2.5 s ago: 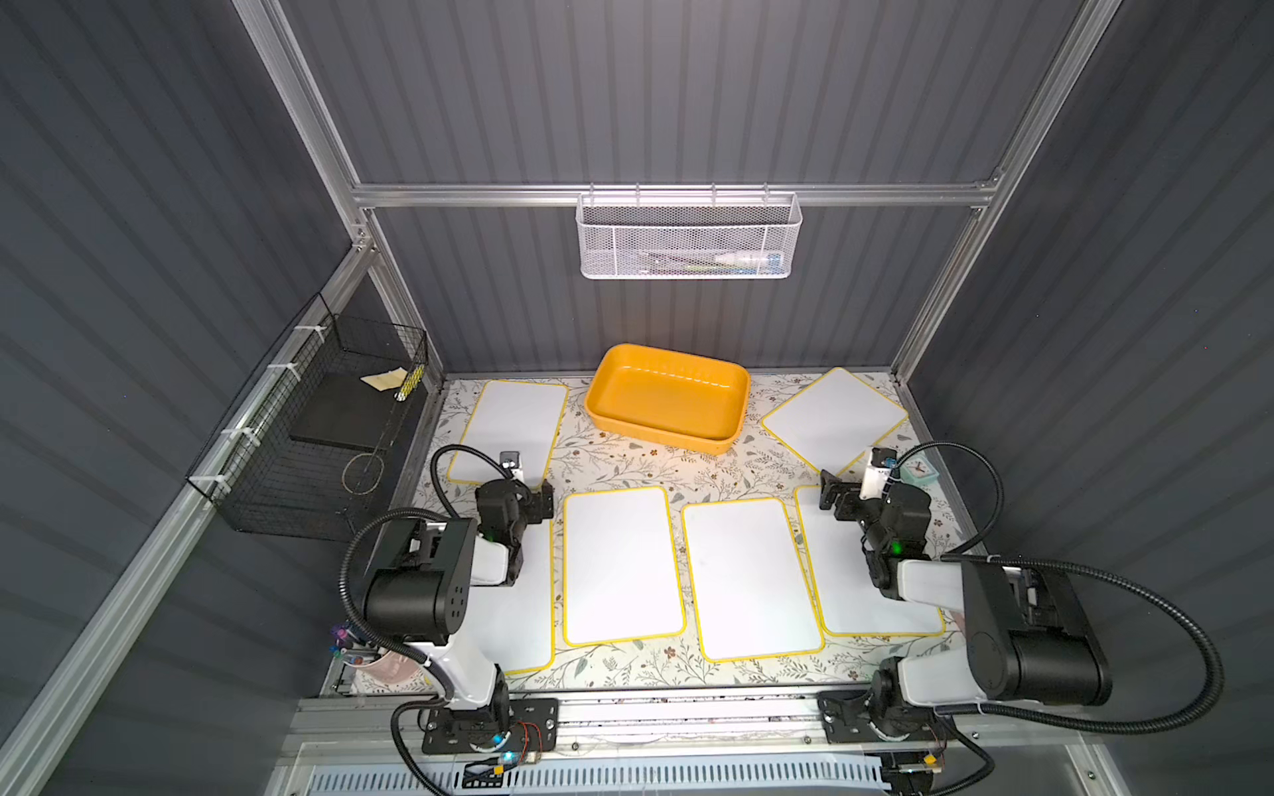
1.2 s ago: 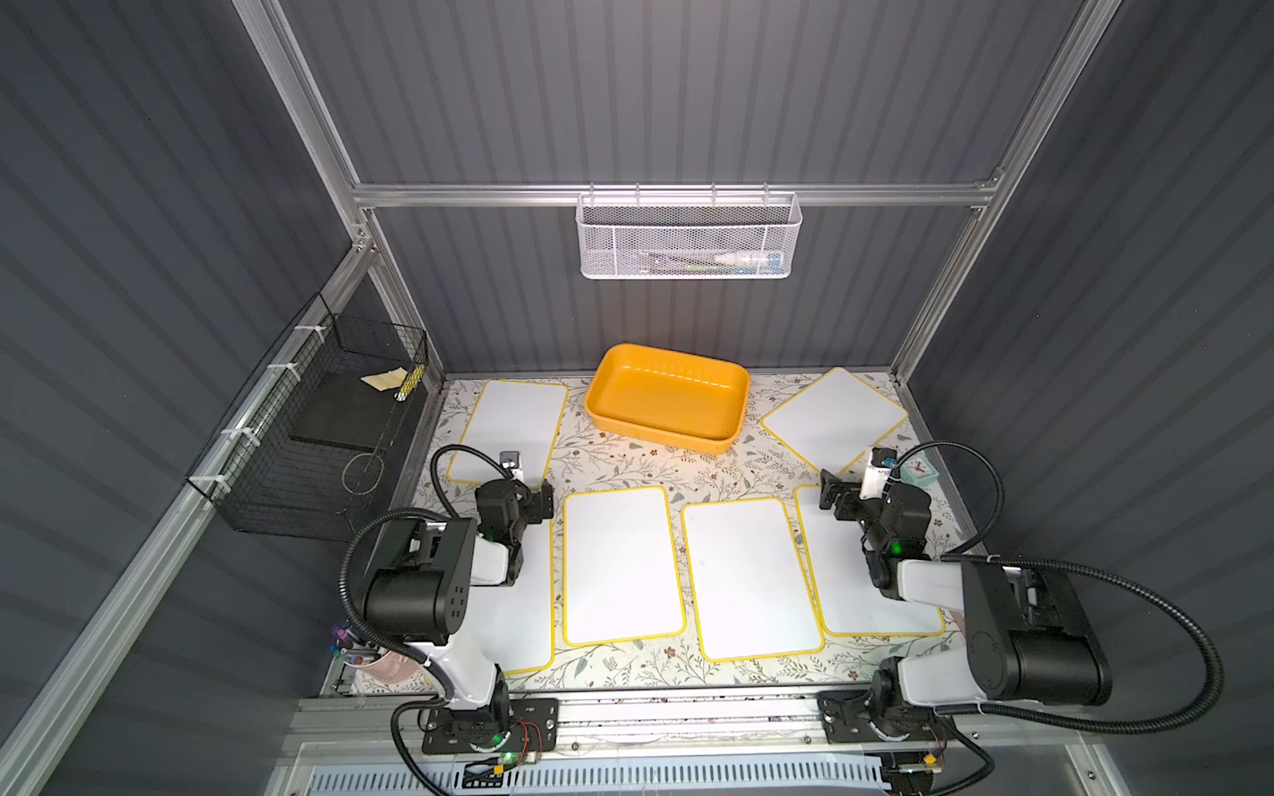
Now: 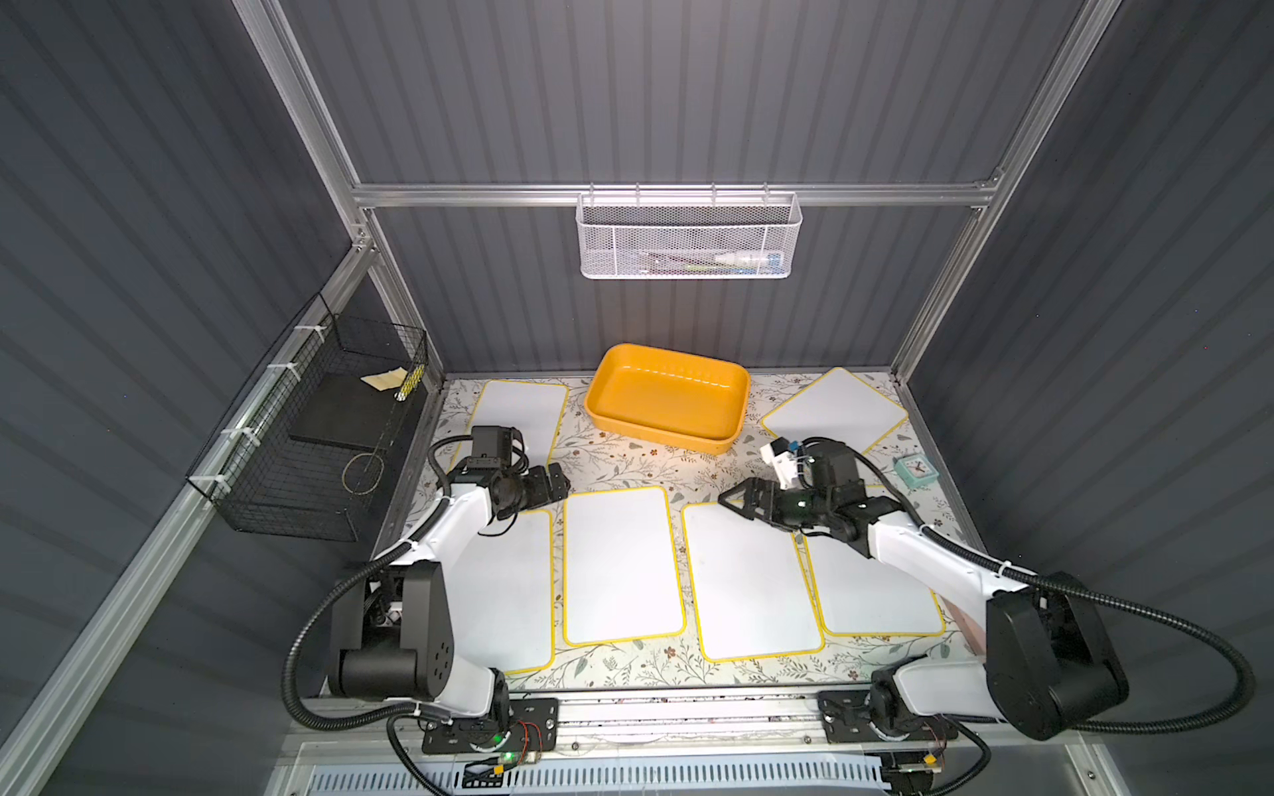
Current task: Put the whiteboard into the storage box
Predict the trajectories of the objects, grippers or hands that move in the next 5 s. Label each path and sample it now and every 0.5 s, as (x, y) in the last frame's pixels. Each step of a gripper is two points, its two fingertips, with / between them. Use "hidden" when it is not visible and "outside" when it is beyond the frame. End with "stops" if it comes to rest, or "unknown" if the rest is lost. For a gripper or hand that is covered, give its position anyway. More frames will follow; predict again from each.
robot's left gripper: (526, 499)/(568, 485) (549, 547)/(590, 527) (555, 563)/(597, 545) (561, 562)/(602, 542) (566, 559)/(605, 539) (566, 557)/(605, 537) (566, 556)/(605, 536) (565, 556)/(605, 536) (566, 555)/(605, 535) (573, 551)/(611, 530) (575, 551)/(612, 530)
robot's right gripper: (720, 499)/(748, 509) (648, 536)/(684, 543) (643, 538)/(683, 545) (639, 541)/(679, 548) (635, 538)/(674, 548) (634, 535)/(671, 550) (635, 534)/(672, 549) (636, 529)/(672, 544) (643, 526)/(669, 537) (641, 527)/(657, 534) (648, 530)/(653, 532)

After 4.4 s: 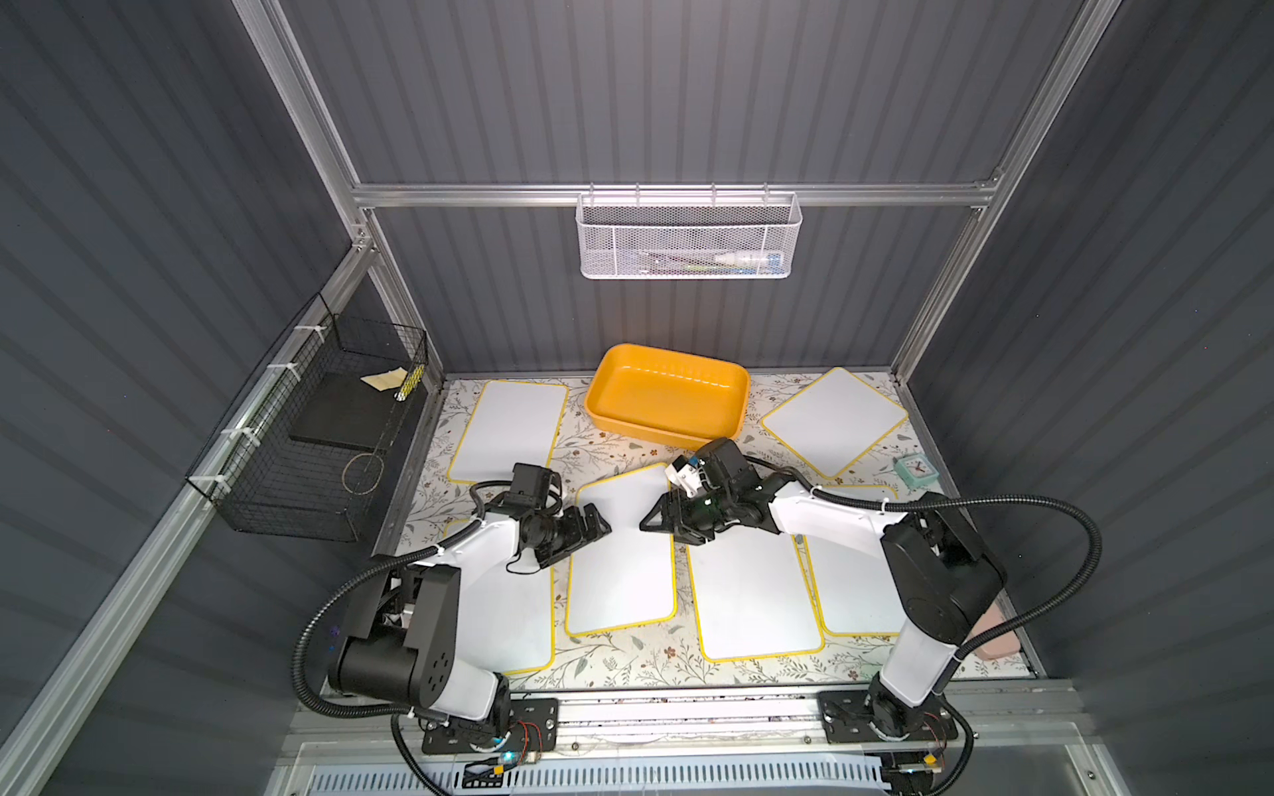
yellow-framed whiteboard: (621, 547) (619, 545) (632, 536) (649, 521) (692, 501) (718, 520) (732, 530) (734, 532) (735, 524) (729, 475) (722, 427)
robot's left gripper: (573, 551)/(610, 531) (575, 551)/(612, 530) (576, 552)/(613, 531) (563, 548)/(603, 529) (568, 470)/(610, 458) (571, 403)/(605, 391) (576, 402)/(598, 392) (577, 437)/(601, 427) (575, 446)/(602, 434) (579, 428)/(607, 415) (561, 442)/(594, 432)
robot's right gripper: (640, 527)/(658, 535) (645, 529)/(653, 533) (654, 529)/(657, 531) (679, 509)/(682, 510) (733, 490)/(734, 491) (760, 519)/(762, 520) (768, 528)/(770, 529) (769, 528)/(771, 529) (767, 526)/(769, 527) (763, 479)/(765, 481) (753, 433)/(754, 436)

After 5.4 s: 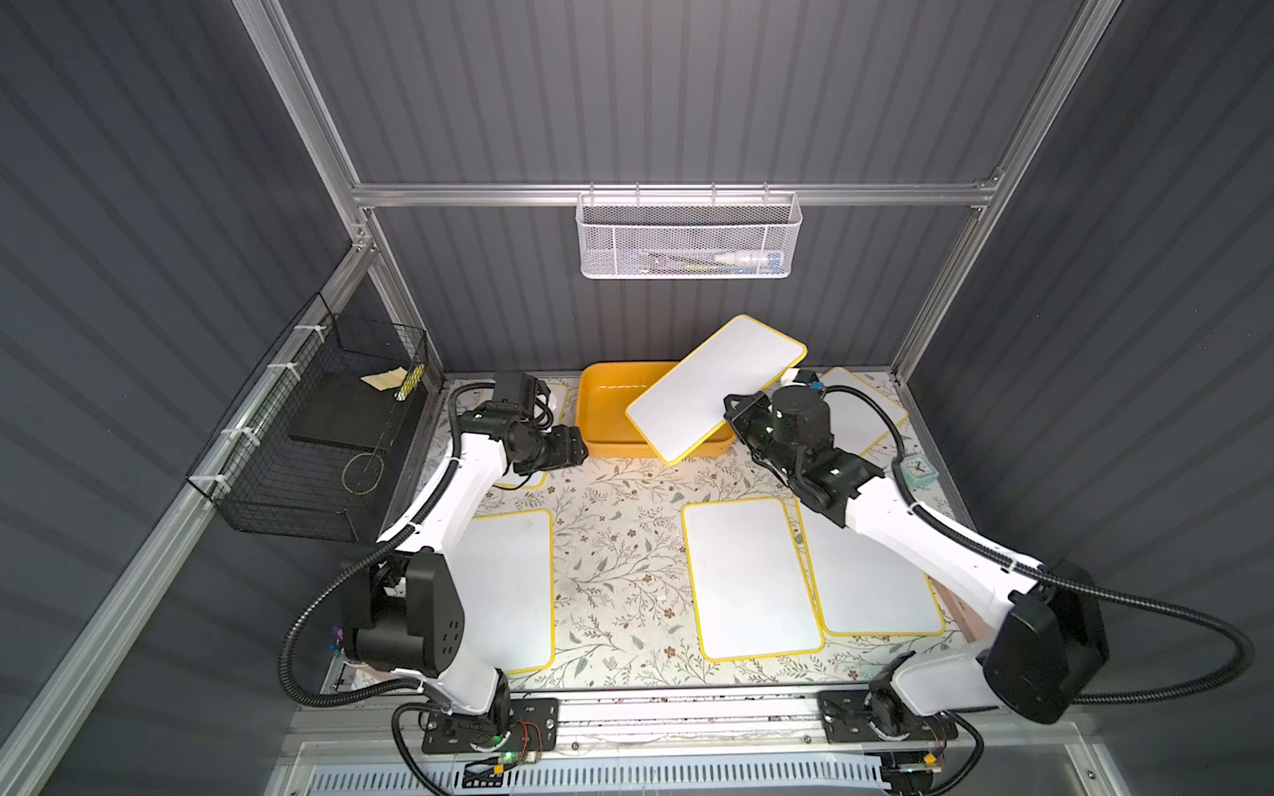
yellow-framed whiteboard: (717, 388) (690, 376) (678, 384) (676, 397) (674, 400) (671, 401) (665, 403) (657, 411) stops
robot's right gripper: (728, 396)/(730, 399) (692, 378)/(693, 380) (685, 388)/(687, 391) (680, 397)/(682, 399) (676, 391)/(682, 399) (671, 389)/(680, 401) (663, 391)/(675, 406) (656, 409)/(669, 425) (641, 405)/(655, 421) (645, 414)/(664, 422) (694, 465)/(716, 456)

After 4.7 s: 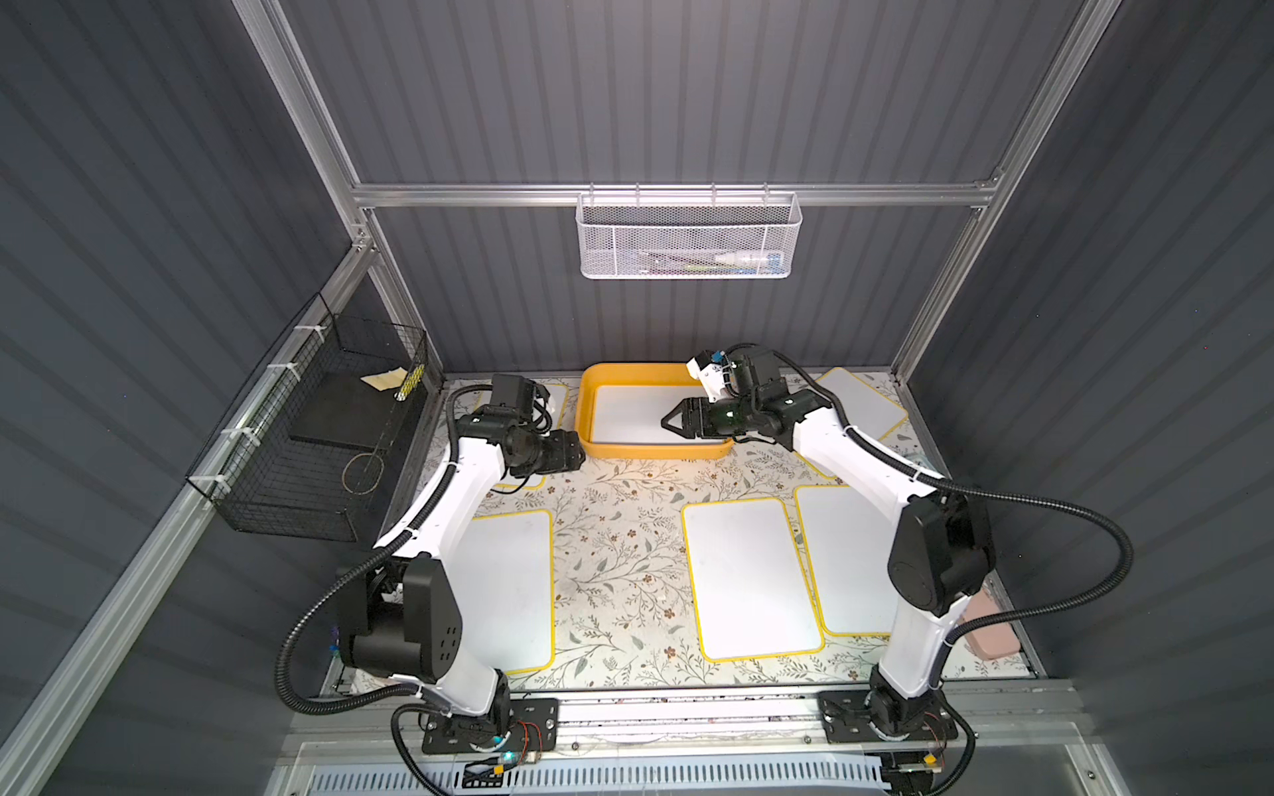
yellow-framed whiteboard: (748, 577) (748, 577) (748, 577) (748, 577) (748, 577) (748, 577) (744, 579) (734, 584) (723, 588) stops
robot's left gripper: (546, 462)/(582, 457) (545, 463)/(581, 457) (546, 464)/(582, 459) (571, 498)/(605, 489) (613, 549)/(647, 541) (635, 558)/(670, 552) (640, 555)/(674, 549) (623, 554)/(660, 550) (613, 537)/(652, 537) (618, 524)/(657, 527) (628, 520)/(665, 525)
robot's right gripper: (662, 424)/(682, 425) (728, 467)/(753, 458) (768, 475)/(797, 474) (758, 508)/(785, 512) (768, 543)/(798, 552) (773, 542)/(807, 551) (751, 538)/(786, 544) (708, 526)/(741, 527) (714, 523)/(747, 524) (746, 636)/(785, 642) (757, 653)/(799, 664)

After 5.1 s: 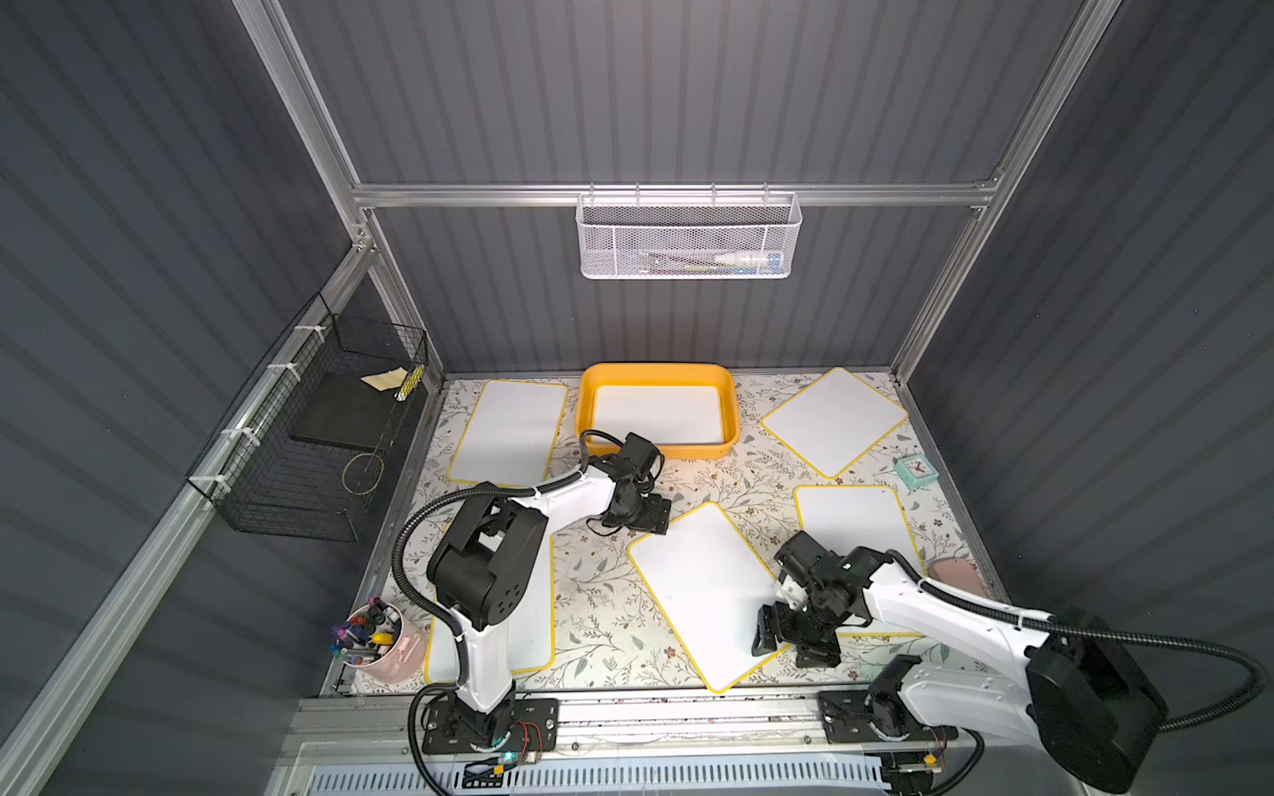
yellow-framed whiteboard: (717, 591) (699, 571) (677, 563) (683, 549) (683, 547) stops
robot's left gripper: (630, 521)/(666, 526) (623, 526)/(660, 530) (605, 536)/(644, 539) (606, 538)/(645, 539) (606, 537)/(644, 536) (607, 536)/(645, 536) (607, 536)/(646, 536) (609, 533)/(647, 533) (608, 531)/(646, 529) stops
robot's right gripper: (755, 651)/(798, 663) (735, 607)/(777, 615) (723, 556)/(761, 566) (715, 515)/(750, 523) (736, 532)/(771, 538) (736, 545)/(770, 553) stops

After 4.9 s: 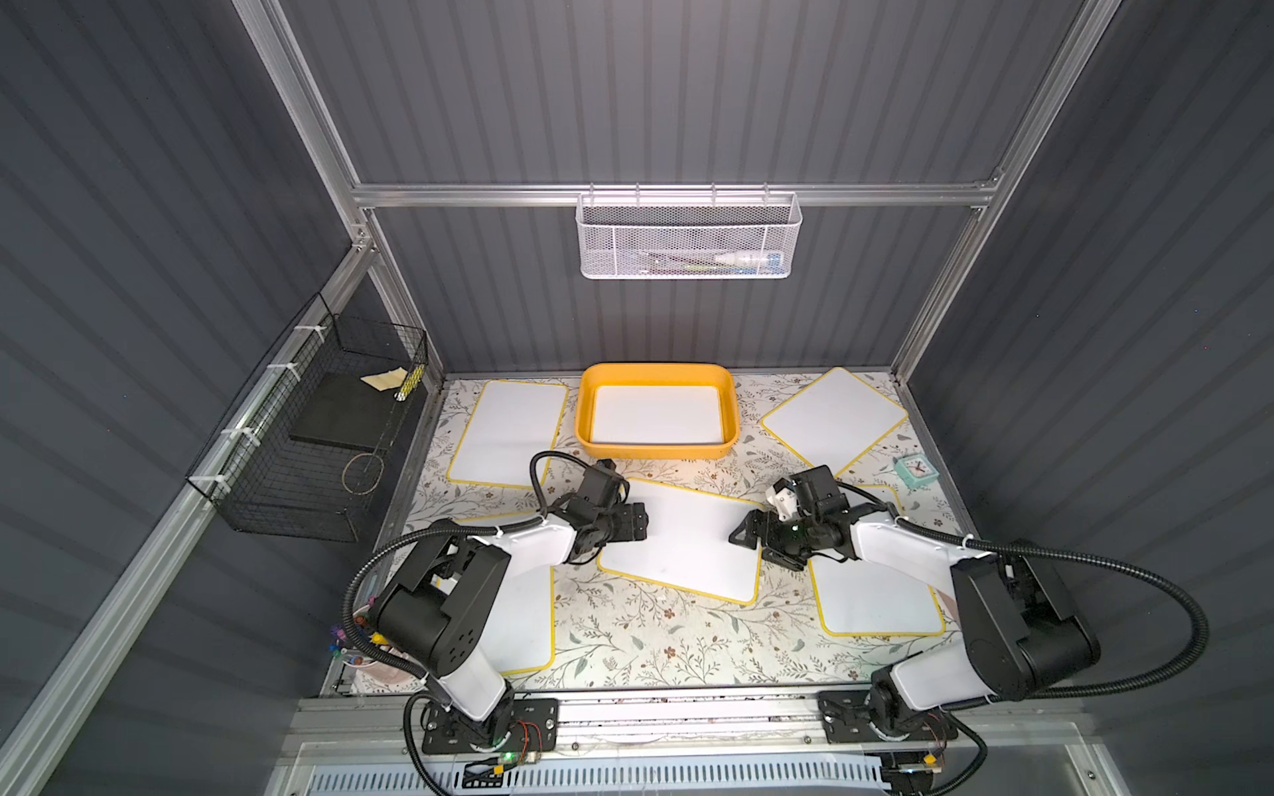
yellow-framed whiteboard: (681, 539) (683, 537) (685, 533) (685, 528) (686, 527) (688, 529) (685, 528) (683, 528) (682, 523) (684, 513) (685, 505)
robot's right gripper: (730, 538)/(761, 555) (731, 537)/(762, 553) (733, 528)/(763, 544) (735, 515)/(763, 531) (734, 522)/(763, 538) (735, 527)/(767, 541) (733, 519)/(760, 534) (732, 521)/(757, 541) (736, 514)/(759, 534) (741, 495)/(759, 515) (742, 477)/(757, 495)

